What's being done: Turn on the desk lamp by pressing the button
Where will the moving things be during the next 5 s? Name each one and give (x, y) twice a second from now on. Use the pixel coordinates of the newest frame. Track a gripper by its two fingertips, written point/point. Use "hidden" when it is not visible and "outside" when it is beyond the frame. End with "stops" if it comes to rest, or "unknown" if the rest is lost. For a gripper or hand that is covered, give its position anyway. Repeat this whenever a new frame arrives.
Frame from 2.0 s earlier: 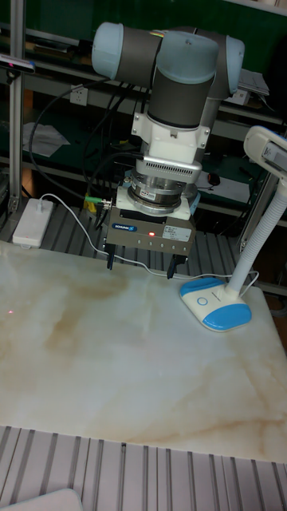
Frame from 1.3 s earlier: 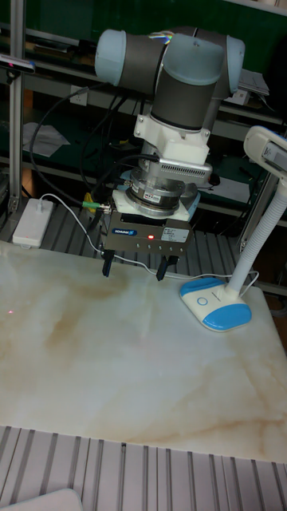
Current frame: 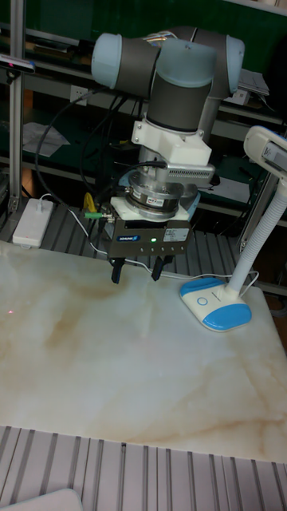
black two-finger gripper: (116, 283)/(155, 281) (120, 286)/(160, 276) (120, 288)/(158, 276) (119, 289)/(159, 279) (117, 288)/(159, 279) (113, 286)/(155, 278) (111, 286)/(153, 278) (112, 285)/(155, 277) (115, 283)/(158, 275) (130, 283)/(166, 269) (147, 286)/(181, 274)

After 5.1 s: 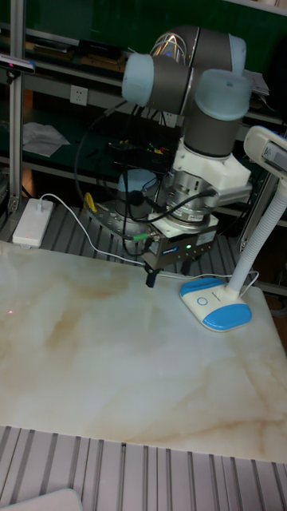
black two-finger gripper: (150, 287)/(184, 275) (167, 293)/(202, 284) (171, 300)/(193, 283) (176, 305)/(187, 283) (187, 307)/(194, 283) (188, 306)/(195, 282) (187, 304)/(195, 281) (187, 302)/(194, 278) (188, 297)/(195, 273) (188, 293)/(195, 269) (195, 294)/(201, 270)

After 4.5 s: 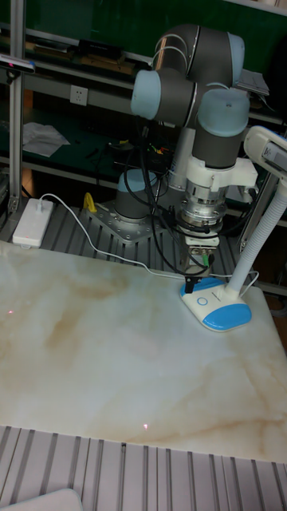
black two-finger gripper: (188, 293)/(195, 269) (195, 294)/(201, 270) (201, 297)/(205, 273) (203, 303)/(207, 279) (204, 308)/(208, 284) (205, 313)/(209, 289) (207, 317)/(209, 294) (204, 319)/(207, 296) (201, 321)/(204, 298) (201, 323)/(204, 300) (202, 324)/(204, 301)

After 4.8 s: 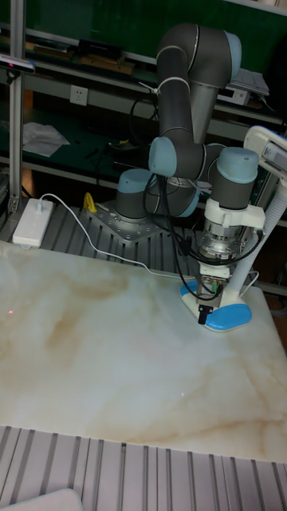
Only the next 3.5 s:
black two-finger gripper: (201, 324)/(204, 301) (202, 324)/(204, 301) (202, 323)/(204, 301) (201, 322)/(203, 300) (199, 320)/(201, 298) (196, 318)/(200, 296) (178, 321)/(193, 303) (165, 323)/(191, 310)

